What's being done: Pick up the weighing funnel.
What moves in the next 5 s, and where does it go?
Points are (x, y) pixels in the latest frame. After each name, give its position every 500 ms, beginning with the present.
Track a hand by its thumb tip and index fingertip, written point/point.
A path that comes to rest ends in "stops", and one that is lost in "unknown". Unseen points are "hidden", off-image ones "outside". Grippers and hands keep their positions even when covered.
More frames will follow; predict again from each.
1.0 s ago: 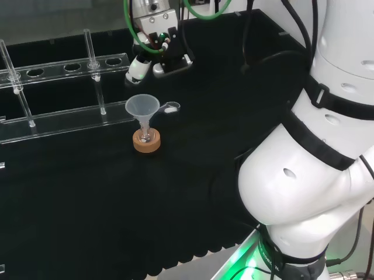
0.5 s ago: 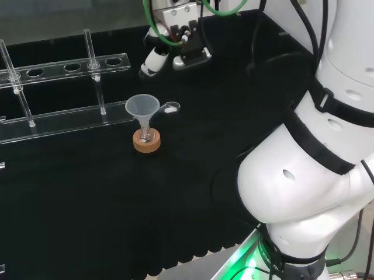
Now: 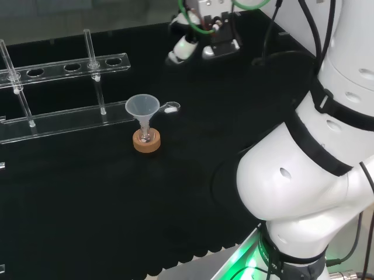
white robot hand: (168, 62)/(171, 32) (186, 70)/(189, 44) (188, 86)/(188, 64) (185, 95)/(183, 74) (180, 100)/(178, 81) (175, 105)/(173, 87) (171, 109)/(169, 92) (172, 111)/(168, 94) (169, 113)/(166, 97) stops

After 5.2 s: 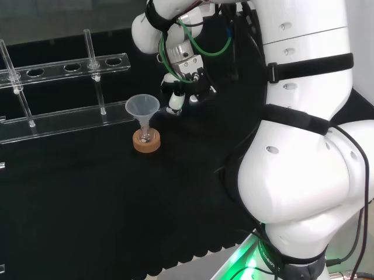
clear glass weighing funnel: (168, 108) (167, 108) (167, 109) (167, 109) (166, 109) (166, 109) (165, 109) (165, 107) (168, 103) (172, 97) (176, 90)
white robot hand: (167, 114)/(164, 98) (167, 115)/(167, 99) (168, 116)/(171, 101) (170, 117)/(173, 102) (168, 118)/(170, 102) (167, 118)/(169, 102) (167, 118)/(169, 103) (168, 115)/(170, 100) (171, 110)/(174, 96) (174, 105)/(178, 90) (177, 98)/(181, 83)

